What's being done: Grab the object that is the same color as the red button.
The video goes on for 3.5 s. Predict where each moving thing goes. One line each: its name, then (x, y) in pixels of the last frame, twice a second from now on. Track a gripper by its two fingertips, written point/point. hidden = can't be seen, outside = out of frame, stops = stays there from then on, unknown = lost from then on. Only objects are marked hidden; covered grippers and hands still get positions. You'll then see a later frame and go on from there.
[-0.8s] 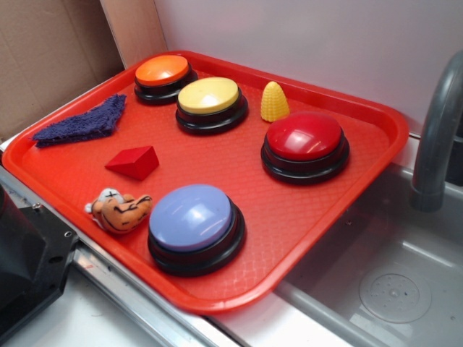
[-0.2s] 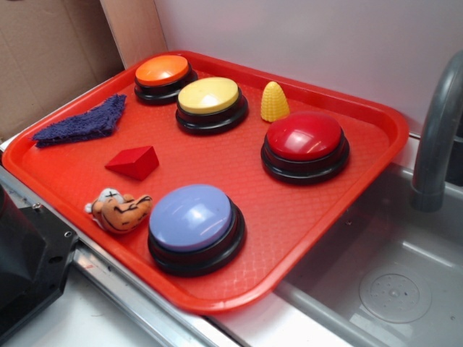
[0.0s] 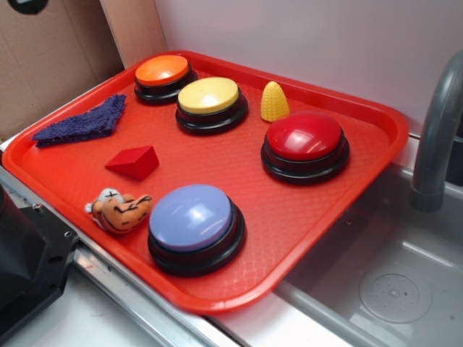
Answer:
red wedge block: (135, 163) (135, 163) (135, 163) (135, 163) (135, 163) (135, 161) (124, 127) (109, 84)
robot's right gripper: outside/(41, 3) (102, 33)/(77, 72) (122, 89)/(94, 127) (139, 119)/(114, 159) (145, 134)/(118, 172) (167, 149)/(142, 185) (170, 153)/(154, 182) (134, 77)/(144, 106)

